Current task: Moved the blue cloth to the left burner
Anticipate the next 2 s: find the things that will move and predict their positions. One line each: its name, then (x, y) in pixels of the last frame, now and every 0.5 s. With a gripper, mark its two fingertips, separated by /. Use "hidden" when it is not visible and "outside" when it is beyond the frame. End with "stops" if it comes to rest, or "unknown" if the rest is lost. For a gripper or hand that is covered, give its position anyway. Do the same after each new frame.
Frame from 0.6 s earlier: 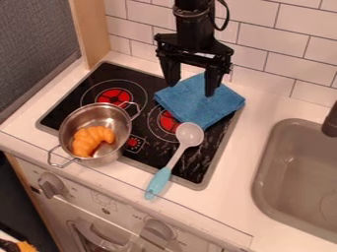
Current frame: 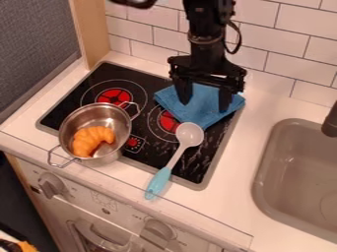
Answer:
blue cloth: (200, 101) (197, 100) (186, 97) (175, 94) (148, 88)
black robot gripper: (185, 104)/(223, 112) (191, 92)/(227, 98) (175, 91)/(209, 96) (159, 89)/(191, 95) (130, 85)/(159, 90)

